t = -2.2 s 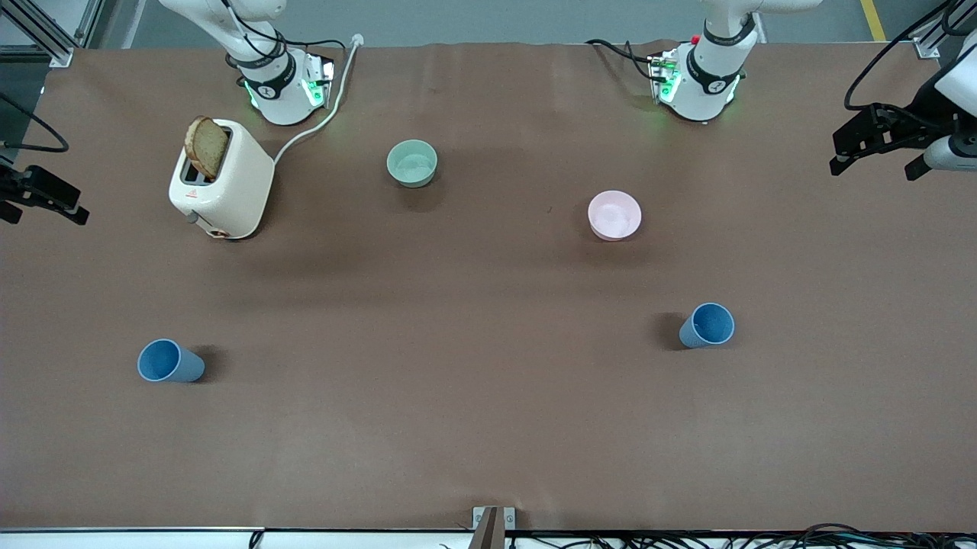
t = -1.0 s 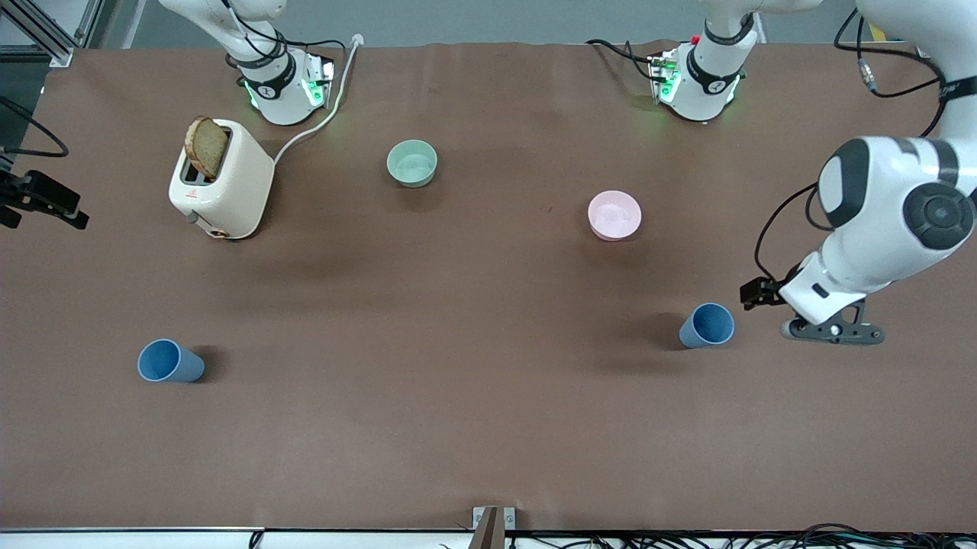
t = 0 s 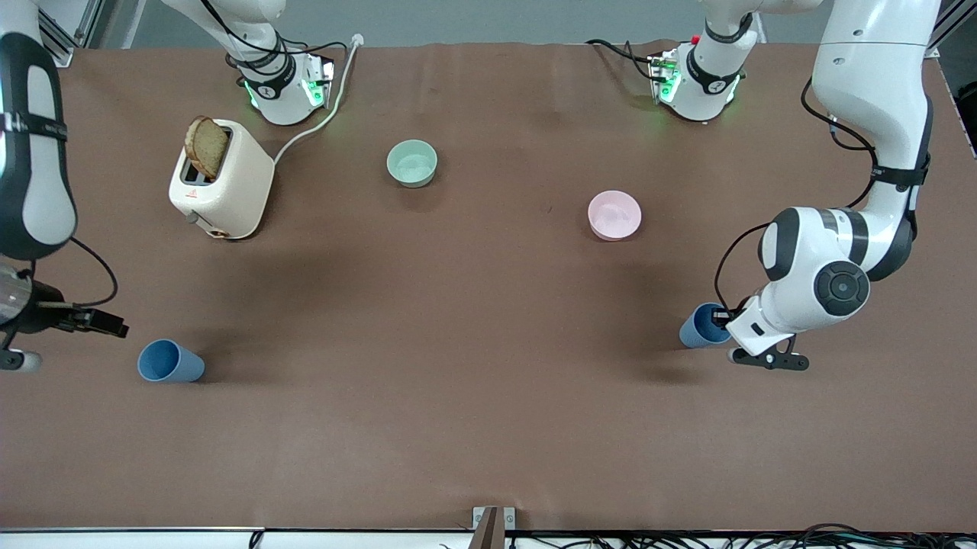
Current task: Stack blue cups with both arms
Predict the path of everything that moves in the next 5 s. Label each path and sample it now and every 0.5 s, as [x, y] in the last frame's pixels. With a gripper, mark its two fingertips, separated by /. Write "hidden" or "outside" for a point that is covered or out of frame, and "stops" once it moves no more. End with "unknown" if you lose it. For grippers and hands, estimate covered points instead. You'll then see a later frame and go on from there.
blue cup: [707, 326] [713, 335] [720, 320] [726, 305] [727, 297] [722, 295] [719, 294] [703, 293] [687, 293] [542, 290] [487, 295]
blue cup: [169, 361] [169, 361] [169, 361] [169, 361] [174, 354] [194, 341] [227, 337] [224, 337] stops
robot's left gripper: [724, 325]/[735, 327] [736, 336]/[740, 336] [781, 301]/[784, 302] [763, 295]/[767, 296] [752, 295]/[755, 295] [747, 294]/[751, 294] [745, 292]/[749, 292] [738, 292]/[741, 292] [709, 291]/[713, 291] [559, 285]/[562, 284] [492, 287]/[495, 286]
robot's right gripper: [75, 327]/[122, 332] [108, 348]/[150, 354] [132, 358]/[162, 362] [153, 363]/[155, 363] [140, 354]/[142, 354] [177, 340]/[179, 340] [205, 336]/[207, 336] stops

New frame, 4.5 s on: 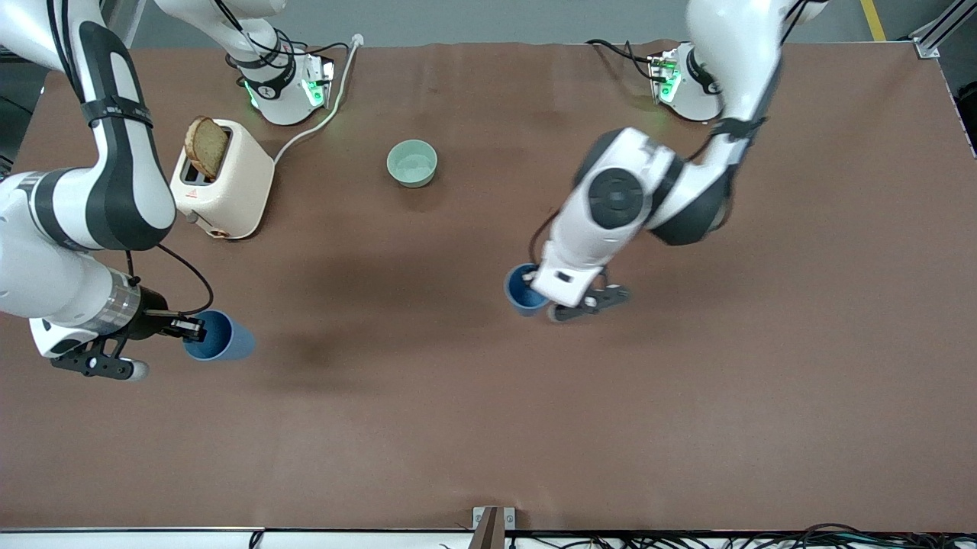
blue cup: [528, 290] [483, 295] stops
blue cup: [217, 337] [217, 337] [217, 337] [248, 317] [330, 302] [419, 287] [482, 278] [485, 283] [482, 293] stops
robot's left gripper: [547, 284]/[550, 283] [493, 287]/[495, 287] [485, 299]/[511, 289] [626, 307]/[678, 292] [779, 270]/[844, 266] [817, 203]/[886, 205] [805, 175]/[873, 179] stops
robot's right gripper: [199, 335]/[201, 336] [197, 335]/[200, 336] [197, 335]/[199, 336] [220, 321]/[222, 321] [388, 258]/[390, 258] [450, 265]/[452, 265] [464, 277]/[466, 277] [464, 281]/[467, 281] [446, 288]/[474, 290] [355, 303]/[399, 311] [183, 304]/[229, 313]

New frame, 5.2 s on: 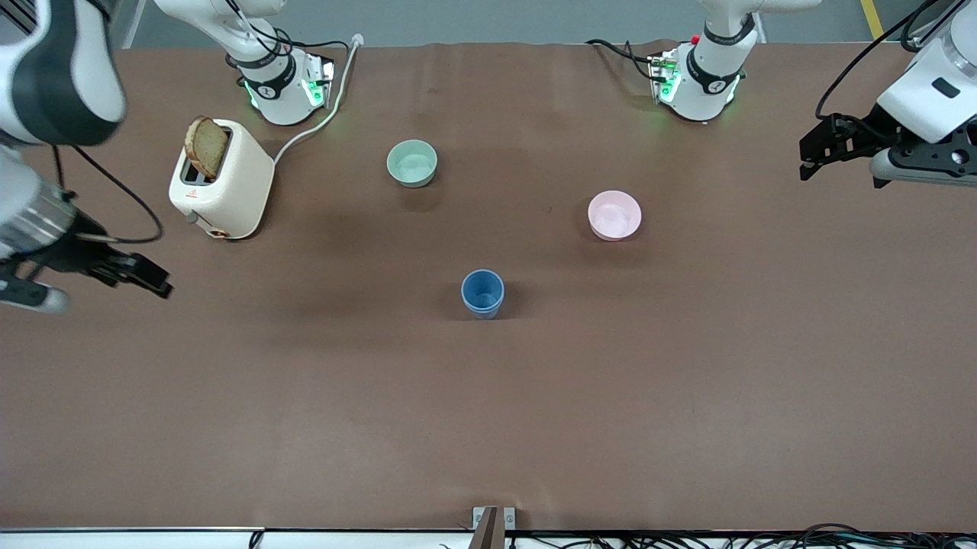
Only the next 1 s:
robot's right gripper: [123, 285]/[170, 295] [46, 191]/[104, 200] [15, 175]/[79, 178]

